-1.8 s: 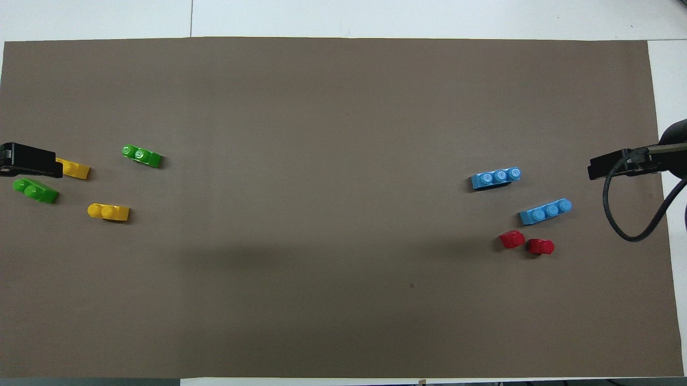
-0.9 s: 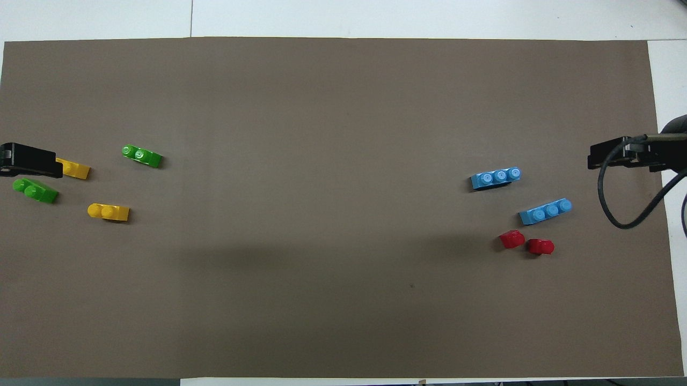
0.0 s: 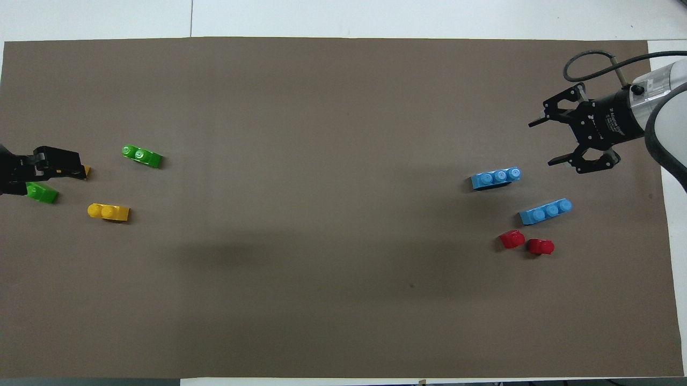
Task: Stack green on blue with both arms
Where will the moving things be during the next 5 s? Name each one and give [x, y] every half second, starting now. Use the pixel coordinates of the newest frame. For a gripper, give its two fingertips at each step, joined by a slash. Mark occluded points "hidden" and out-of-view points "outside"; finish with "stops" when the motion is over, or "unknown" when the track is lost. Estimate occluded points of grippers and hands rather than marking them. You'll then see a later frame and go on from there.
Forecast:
green toy brick: [142, 157] [142, 157] [142, 157] [142, 157] [142, 157] [142, 157] [141, 153] [138, 146] [143, 147] [156, 151] [198, 160]
long blue toy brick: [496, 178] [496, 178] [496, 178] [496, 178] [496, 178] [496, 178] [496, 179] [499, 171] [482, 148] [381, 146] [321, 181]
robot's left gripper: [78, 171]/[22, 187] [101, 151]/[62, 184] [125, 141]/[102, 177] [128, 130]/[117, 168] [133, 127]/[125, 163] [137, 134]/[130, 166] [137, 144]/[134, 157] [133, 135]/[129, 149] [139, 138]/[134, 153] [150, 141]/[147, 158] [189, 151]/[189, 167]
robot's right gripper: [550, 160]/[532, 125] [542, 165]/[529, 126] [526, 175]/[512, 140] [518, 183]/[504, 150] [513, 188]/[501, 155] [511, 189]/[501, 156] [515, 188]/[507, 161] [513, 180]/[509, 167] [503, 152]/[499, 137] [397, 152]/[397, 136] [342, 188]/[342, 173]

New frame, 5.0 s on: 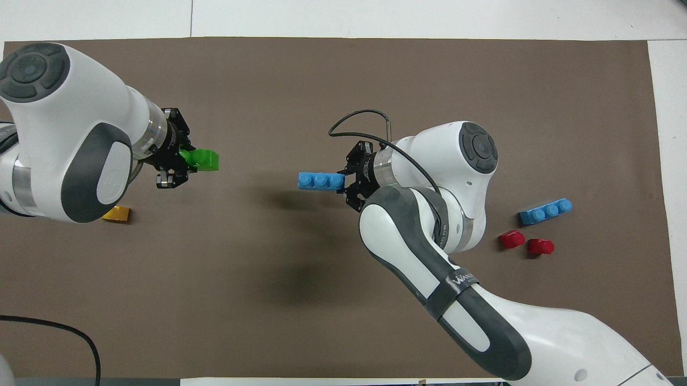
green toy brick: [198, 160] [249, 170] [292, 190] [301, 195] [309, 199] stops
long blue toy brick: [321, 181] [317, 198] stops
robot's left gripper: [189, 151]/[189, 167] [244, 161]/[245, 178] [283, 182]/[285, 198] [300, 193]/[303, 207] [304, 193]/[307, 208] [302, 192]/[304, 207] [301, 190]/[303, 206] [284, 167]/[286, 208] [242, 146]/[243, 191] [174, 123]/[163, 168] [124, 124]/[87, 155]
robot's right gripper: [342, 188]/[342, 173] [337, 205]/[335, 190] [340, 205]/[339, 191] [337, 206]/[335, 192] [337, 205]/[335, 192] [337, 205]/[336, 192] [342, 207]/[340, 188] [386, 200]/[383, 164] [487, 181]/[471, 146] [561, 173]/[526, 146] [633, 193]/[579, 178]

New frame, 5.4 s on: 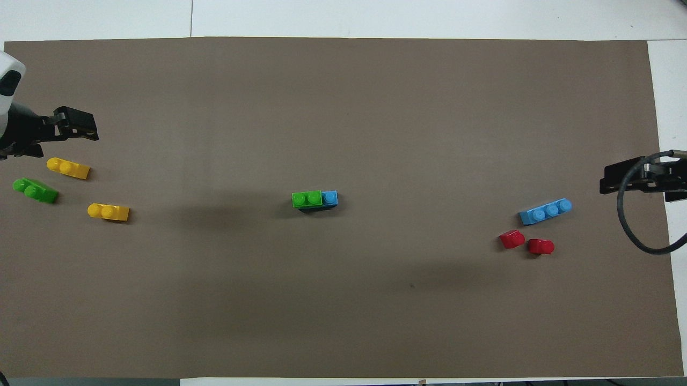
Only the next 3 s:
robot's left gripper: [90, 134]/[38, 149] [77, 155]/[18, 162] [79, 157]/[20, 159] [81, 156]/[23, 159] [83, 155]/[25, 158] stops
robot's right gripper: [667, 194]/[605, 187] [655, 187]/[595, 180] stops

